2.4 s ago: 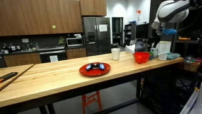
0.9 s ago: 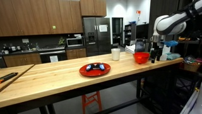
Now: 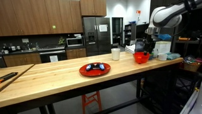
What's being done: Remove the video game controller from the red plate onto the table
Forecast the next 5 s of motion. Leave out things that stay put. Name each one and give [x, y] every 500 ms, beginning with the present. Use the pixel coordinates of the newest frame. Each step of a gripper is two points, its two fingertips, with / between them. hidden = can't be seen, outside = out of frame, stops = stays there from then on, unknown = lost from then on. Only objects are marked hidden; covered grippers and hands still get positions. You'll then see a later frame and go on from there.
gripper: [150, 54]/[145, 55] [135, 40]/[131, 40] [126, 41]/[122, 42] [121, 42]/[117, 43] [116, 47]/[111, 46] [116, 53]/[110, 51] [110, 56]/[105, 53] [105, 60]/[101, 58] [106, 63]/[102, 63] [106, 64]/[102, 63] [107, 64]/[103, 64]

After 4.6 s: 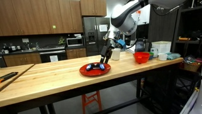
gripper: [106, 64]/[102, 63] [108, 63]/[105, 64] [109, 62]/[107, 63] [105, 64]/[103, 67] [106, 60]/[105, 65] [102, 60]/[100, 64] [95, 62]/[93, 66] [96, 60]/[96, 65] [96, 64]/[96, 69] [97, 64]/[97, 70] [95, 55]/[95, 61]

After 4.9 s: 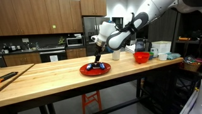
blue and black video game controller: [96, 66] [96, 66] [100, 68] [100, 68] [100, 68] [100, 68] [100, 67] [100, 67] [100, 68] [99, 68] [98, 69]
gripper: [95, 56]/[95, 63] [96, 56]/[96, 62] [99, 60]/[100, 65] [98, 55]/[99, 60] [101, 56]/[101, 59] [101, 61]/[100, 63] [102, 64]/[101, 67] [102, 57]/[101, 61] [103, 59]/[102, 63] [103, 63]/[102, 67] [100, 66]/[99, 70]

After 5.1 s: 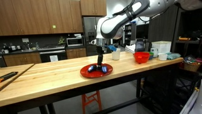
blue and black video game controller: [98, 68] [98, 68] [98, 68] [98, 68] [97, 70] [97, 70] [98, 66] [100, 58] [109, 54] [114, 58] [119, 63]
gripper: [100, 66]/[99, 70] [101, 63]/[101, 68] [101, 62]/[101, 66] [101, 65]/[101, 71] [101, 68]/[100, 74] [100, 69]/[100, 73] [101, 66]/[100, 70] [103, 57]/[102, 61] [113, 52]/[112, 56] [121, 53]/[120, 57] [125, 62]/[123, 66]

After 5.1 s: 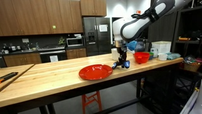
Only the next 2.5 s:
blue and black video game controller: [121, 64] [120, 66] [122, 68] hidden hidden hidden
gripper: [125, 64]/[123, 68] [124, 64]/[123, 68] [122, 60]/[119, 65] [122, 57]/[119, 60] stops

